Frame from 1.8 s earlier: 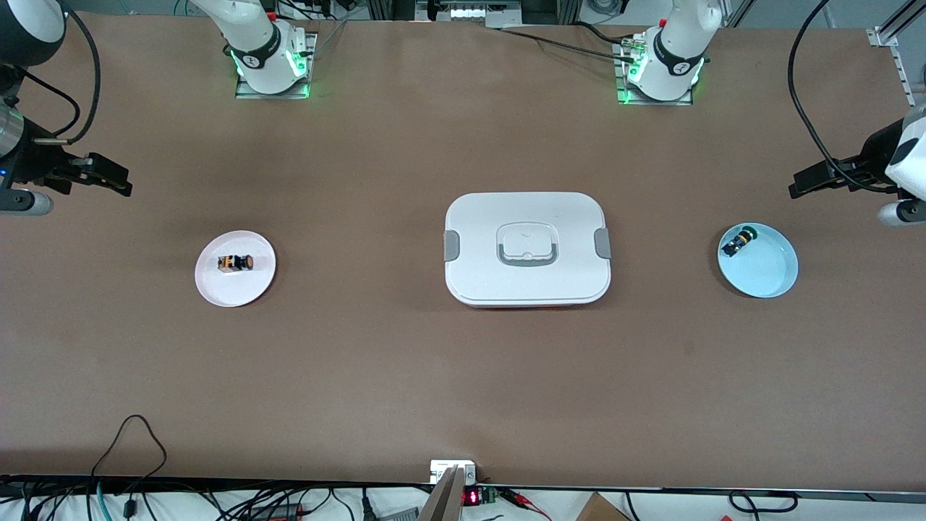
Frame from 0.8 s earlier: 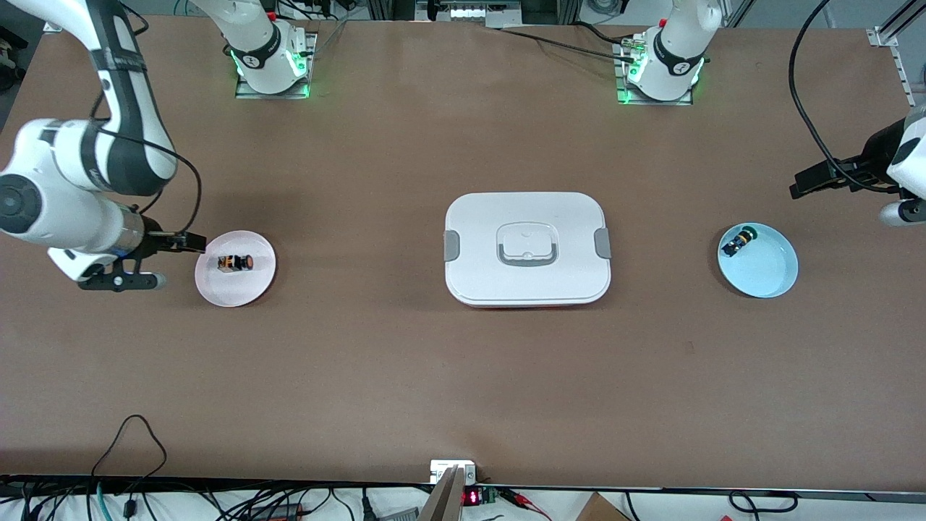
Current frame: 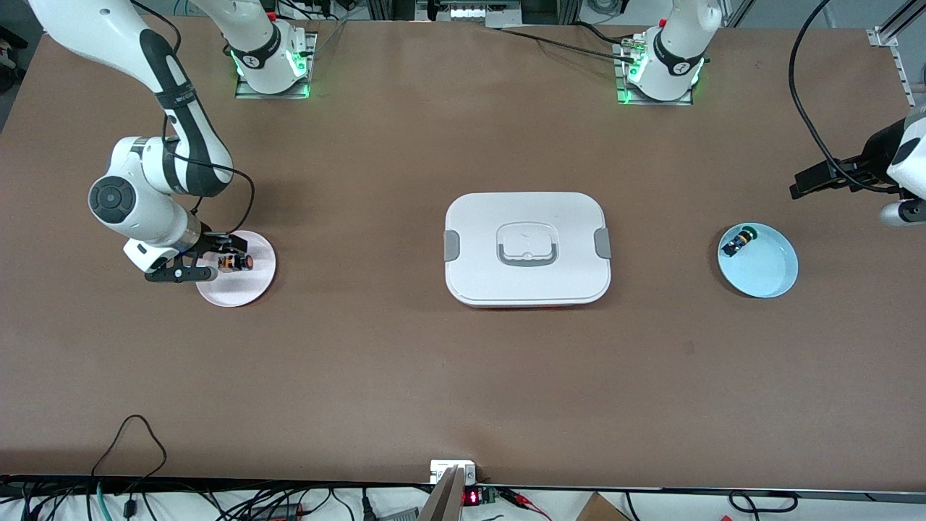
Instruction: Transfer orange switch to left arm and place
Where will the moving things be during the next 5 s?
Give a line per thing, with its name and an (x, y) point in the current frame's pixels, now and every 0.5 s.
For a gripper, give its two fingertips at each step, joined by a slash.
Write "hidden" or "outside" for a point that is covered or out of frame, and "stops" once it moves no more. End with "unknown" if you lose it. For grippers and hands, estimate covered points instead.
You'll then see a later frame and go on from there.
robot's right gripper: (202, 254)/(240, 253) (215, 256)/(252, 256) (218, 261)/(255, 258) stops

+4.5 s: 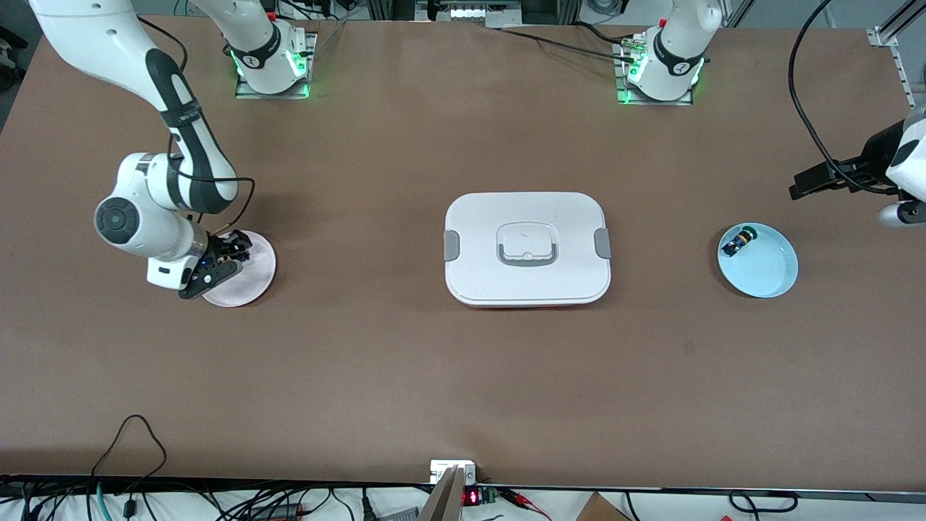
orange and black switch: (231, 262) (227, 256) (311, 227) (368, 219) (426, 210) (483, 201) (482, 201) (486, 201) (488, 202) (489, 203) (505, 212)
robot's left gripper: (793, 194)/(847, 188) (792, 194)/(847, 189) (769, 196)/(816, 194) (690, 202)/(705, 203) (612, 215)/(603, 210) (529, 208)/(523, 203) (495, 200)/(491, 199) (489, 194)/(488, 204) (470, 193)/(472, 200) (469, 195)/(470, 199) (475, 201)/(476, 205)
robot's right gripper: (219, 267)/(244, 253) (218, 265)/(245, 245) (301, 242)/(323, 210) (379, 221)/(387, 178) (451, 207)/(451, 161) (490, 215)/(490, 168) (489, 217)/(490, 170) (490, 216)/(491, 169) (495, 213)/(495, 167) (495, 215)/(496, 168) (492, 220)/(492, 162)

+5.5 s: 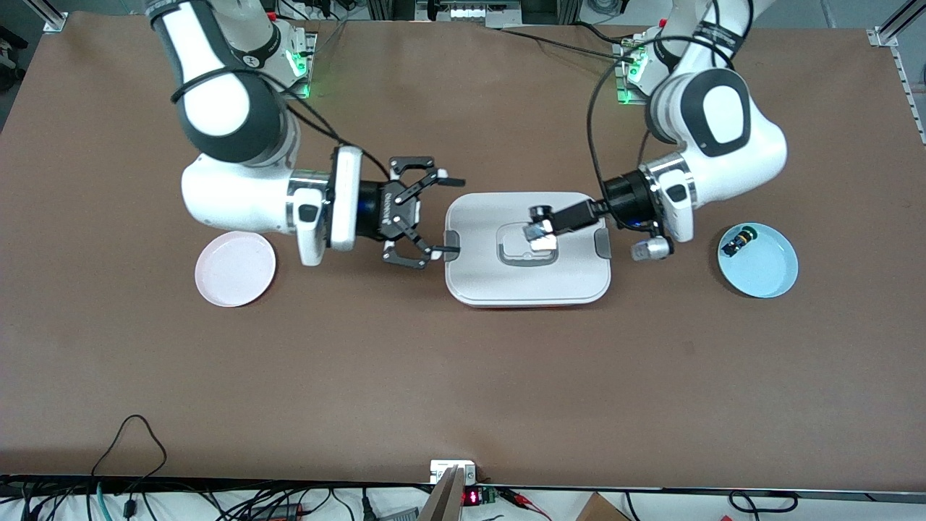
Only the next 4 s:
orange and black switch: (541, 234) (630, 241) (718, 248) (769, 255) (781, 262) (778, 267) stops
robot's left gripper: (523, 235)/(524, 237) (614, 253)/(621, 255) (705, 246)/(718, 248) (769, 260)/(784, 261) (772, 264)/(786, 265) (771, 271)/(786, 272) (765, 273)/(795, 275) (790, 276)/(837, 279) (792, 232)/(847, 232)
robot's right gripper: (461, 245)/(465, 183) (391, 280)/(399, 223) (359, 278)/(373, 238) (326, 257)/(350, 241) (240, 228)/(281, 217) (132, 221)/(185, 216) (87, 202)/(137, 209) (81, 194)/(135, 197) (71, 187)/(126, 189)

